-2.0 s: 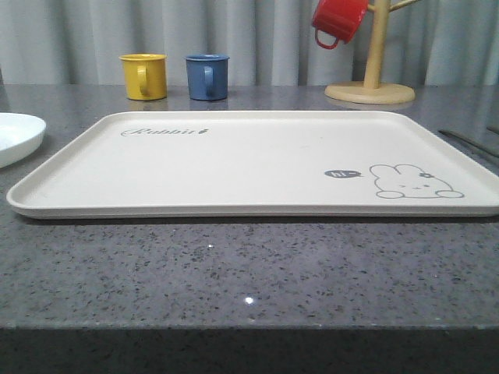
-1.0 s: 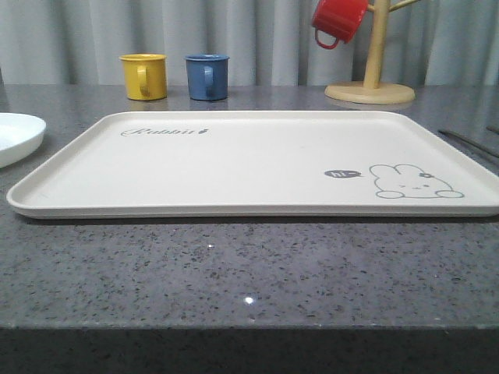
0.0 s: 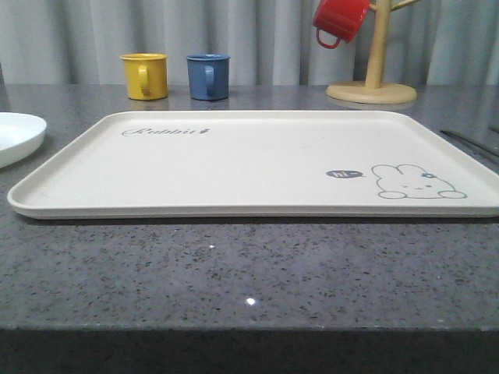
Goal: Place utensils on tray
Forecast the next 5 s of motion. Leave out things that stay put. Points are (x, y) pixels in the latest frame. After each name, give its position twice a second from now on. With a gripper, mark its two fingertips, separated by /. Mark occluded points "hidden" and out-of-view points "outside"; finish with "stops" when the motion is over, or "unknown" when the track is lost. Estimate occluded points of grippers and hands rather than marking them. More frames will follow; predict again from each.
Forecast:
white plate: (12, 139) (12, 139) (12, 139) (12, 139) (12, 139) (12, 139) (25, 80) (127, 91) (171, 130) (171, 148) (170, 152)
left gripper: outside outside outside outside (38, 142)/(10, 126) (31, 158)/(13, 145) (65, 86)/(54, 76) (187, 95)/(173, 85) (241, 143)/(222, 131) (192, 132)/(172, 124) (113, 82)/(95, 81)

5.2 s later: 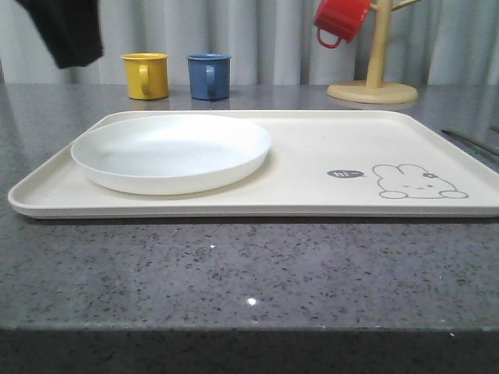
metal fork: (479, 146) (479, 146) (479, 146) (479, 146) (479, 146) (479, 146) (479, 146) (478, 144) (473, 116) (426, 57) (311, 132)
right gripper: outside outside outside outside outside outside (482, 157)/(497, 157) (484, 156)/(497, 156) (478, 130)/(490, 130) (414, 64)/(427, 65) (296, 133)/(308, 133)

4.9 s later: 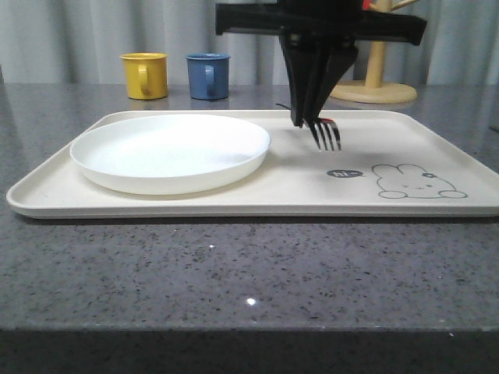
metal fork: (313, 125) (302, 154) (299, 160) stops
pair of metal chopsticks: (494, 129) (494, 129) (494, 129) (494, 129) (494, 129) (494, 129) hidden hidden (401, 98) (365, 157) (359, 164)
right gripper: (298, 126)/(310, 126) (291, 155)/(302, 155) (277, 106)/(314, 106) outside outside outside outside outside (395, 103)/(412, 104) (352, 161)/(377, 162) (356, 144)/(401, 146)

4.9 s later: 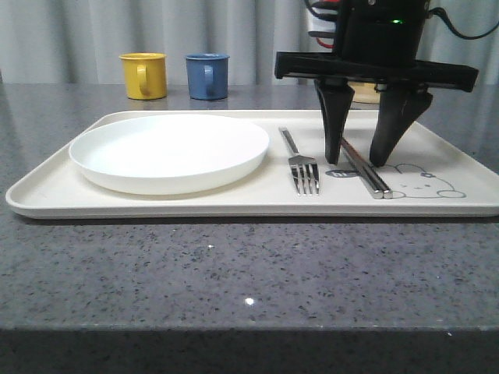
metal spoon: hidden hidden hidden hidden hidden hidden (429, 119) (425, 150) (423, 160) stops
right gripper: (332, 163)/(377, 165) (431, 83)/(477, 85) outside outside outside outside (408, 115)/(422, 115) (405, 147)/(419, 147) (397, 157)/(419, 156) (418, 89)/(445, 88) outside

